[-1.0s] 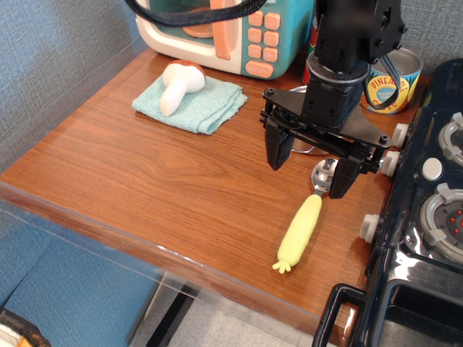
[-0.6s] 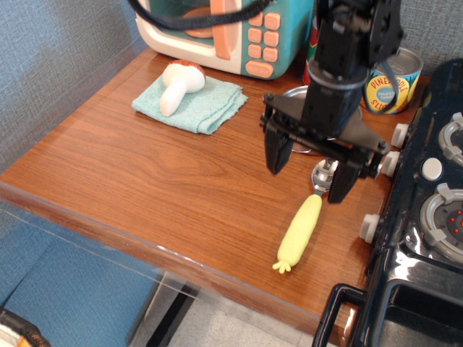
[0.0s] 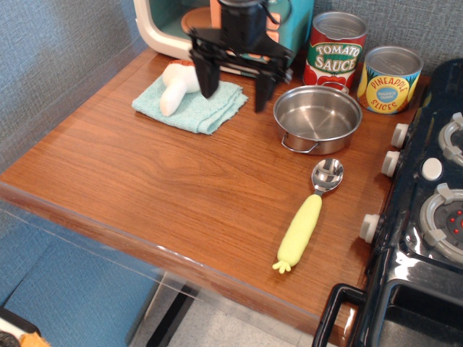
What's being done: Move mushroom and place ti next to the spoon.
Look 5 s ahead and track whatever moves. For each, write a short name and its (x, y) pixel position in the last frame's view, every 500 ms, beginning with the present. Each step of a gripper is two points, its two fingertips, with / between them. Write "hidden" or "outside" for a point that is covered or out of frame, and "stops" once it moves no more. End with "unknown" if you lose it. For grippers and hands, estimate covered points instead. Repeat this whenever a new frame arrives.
white toy mushroom with brown cap: (181, 85) (181, 85) (181, 85) (181, 80) (181, 78) (175, 98) (175, 98) (175, 98) (175, 98) (202, 82) (244, 176)
light blue folded cloth: (190, 102) (190, 102) (190, 102) (191, 102) (184, 112) stops
black robot gripper: (207, 97)/(259, 111) (155, 87)/(202, 94) (154, 111)/(196, 116) (160, 100)/(187, 104) (156, 79)/(191, 81) (166, 83)/(182, 84) (158, 94)/(180, 95) (145, 107)/(187, 109) (158, 113)/(182, 114) (182, 96)/(200, 99) (221, 188)/(238, 192)

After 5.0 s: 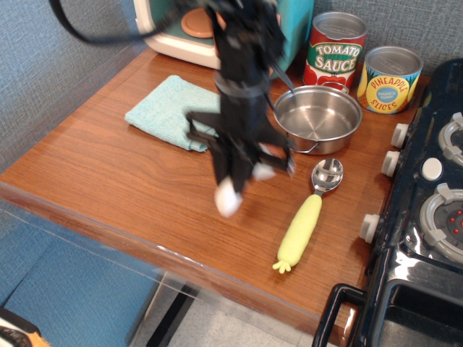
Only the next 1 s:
white toy mushroom with brown cap: (244, 176) (259, 190) (254, 214)
black robot gripper: (221, 188)/(238, 192) (230, 193)/(261, 206) (220, 176)/(279, 202)

